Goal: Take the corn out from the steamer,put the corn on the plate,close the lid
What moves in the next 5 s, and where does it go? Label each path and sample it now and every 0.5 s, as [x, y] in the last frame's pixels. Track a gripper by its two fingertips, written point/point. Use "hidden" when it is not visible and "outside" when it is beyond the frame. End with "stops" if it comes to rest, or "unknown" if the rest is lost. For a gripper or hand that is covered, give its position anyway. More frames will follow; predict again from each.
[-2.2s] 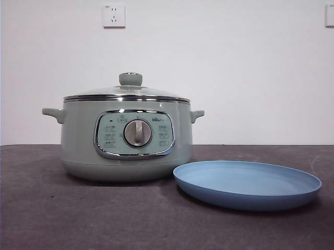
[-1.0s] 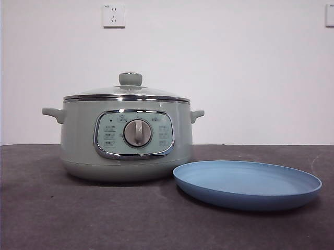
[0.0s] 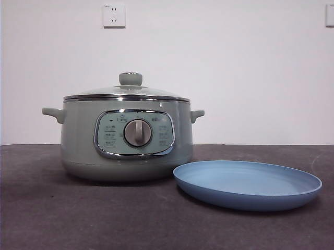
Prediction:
glass lid with knob: [127, 91] [127, 91] [127, 91] [127, 91] [127, 91] [127, 91] [127, 91] [127, 91] [126, 86] [118, 49] [100, 2]
left gripper: outside outside outside outside [112, 45]/[141, 29] [118, 78]/[148, 73] [119, 84]/[146, 81] [121, 86]/[145, 84] [122, 79]/[143, 78] [116, 47]/[140, 48] outside
right gripper: outside outside outside [271, 0]/[293, 6] [271, 0]/[293, 6] [271, 0]/[293, 6] [271, 0]/[293, 6] [272, 0]/[294, 7] [274, 0]/[296, 10] [269, 0]/[292, 10] [232, 0]/[260, 16]

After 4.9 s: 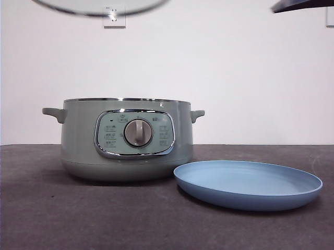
glass lid with knob: [100, 2] hidden hidden hidden hidden hidden hidden hidden hidden hidden [94, 25]
yellow corn cob: hidden hidden hidden hidden hidden hidden [269, 84] [252, 173] [249, 177] stops
right gripper: [245, 0]/[272, 10] [179, 2]/[215, 40] [123, 34]/[164, 58] [106, 120]/[151, 125] [107, 136]/[147, 140] outside [239, 89]/[279, 79] [226, 168]/[254, 166] [225, 141]/[261, 146] [226, 75]/[280, 97] outside

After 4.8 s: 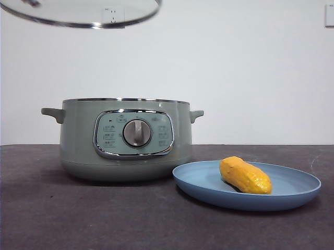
glass lid with knob: [80, 7] [119, 56] [126, 81] [126, 87] [130, 89] [130, 89] [128, 89] [127, 91] stops
left gripper: outside [112, 45]/[136, 43] [120, 72]/[143, 71] [121, 80]/[144, 78] [126, 84]/[148, 82] [125, 84]/[148, 82] [123, 84]/[146, 83] [122, 85]/[145, 84] [120, 86]/[144, 85] [116, 86]/[146, 86] [102, 51]/[135, 44]

